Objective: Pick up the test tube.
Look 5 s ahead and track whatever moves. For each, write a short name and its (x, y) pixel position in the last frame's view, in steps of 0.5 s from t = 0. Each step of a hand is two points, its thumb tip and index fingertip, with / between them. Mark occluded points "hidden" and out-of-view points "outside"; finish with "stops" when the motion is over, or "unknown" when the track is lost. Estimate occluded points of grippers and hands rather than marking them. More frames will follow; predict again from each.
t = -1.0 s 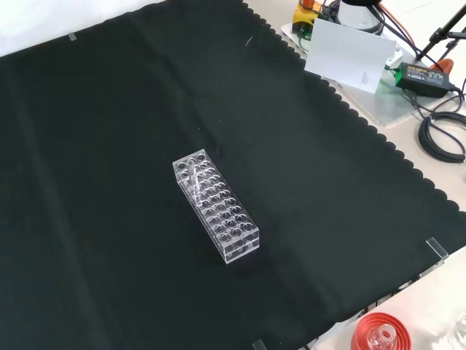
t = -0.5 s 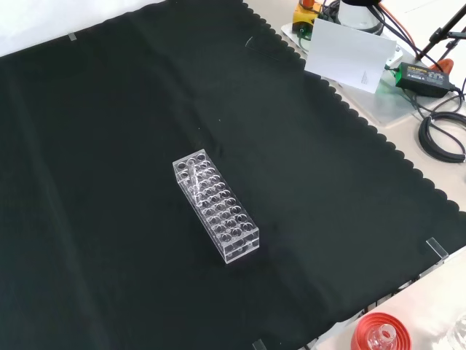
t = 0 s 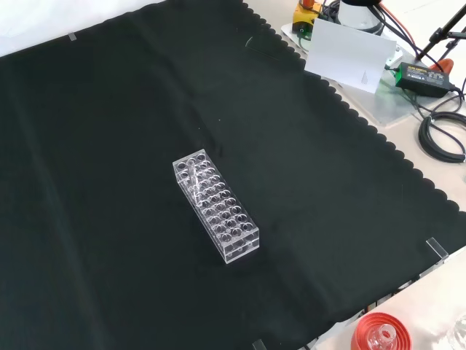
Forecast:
white five-fingered robot hand: outside outside outside (202, 79)/(143, 92) (208, 110)/(156, 131) (207, 132)/(161, 155) (206, 150)/(165, 175) (209, 158)/(172, 183) (213, 160)/(179, 183) (208, 163)/(180, 181) (203, 166)/(181, 178)

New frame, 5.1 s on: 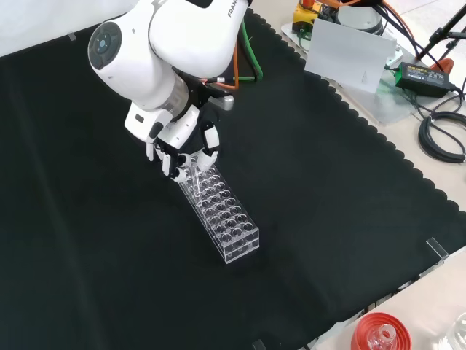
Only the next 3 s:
clear glass test tube: (196, 183) (195, 183) (193, 182) (192, 179) (191, 175) (189, 170) (186, 160)
white five-fingered robot hand: (202, 167)/(181, 178) (199, 171)/(184, 178) (194, 168)/(183, 177) (194, 164)/(182, 173) (193, 159)/(182, 169) (192, 154)/(181, 163) (189, 142)/(178, 151)

